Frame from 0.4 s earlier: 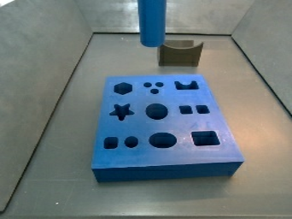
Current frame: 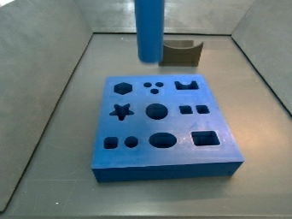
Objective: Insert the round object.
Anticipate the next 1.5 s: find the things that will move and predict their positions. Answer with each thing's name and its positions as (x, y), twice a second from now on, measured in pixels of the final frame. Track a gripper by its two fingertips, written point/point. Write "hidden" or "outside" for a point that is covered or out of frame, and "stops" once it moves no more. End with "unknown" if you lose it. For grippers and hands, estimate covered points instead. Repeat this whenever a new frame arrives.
blue cylindrical peg: (150, 29) (153, 54) (155, 68) (160, 81)
robot gripper: outside (136, 49)/(172, 51) (137, 58)/(173, 60) (145, 73)/(178, 74)

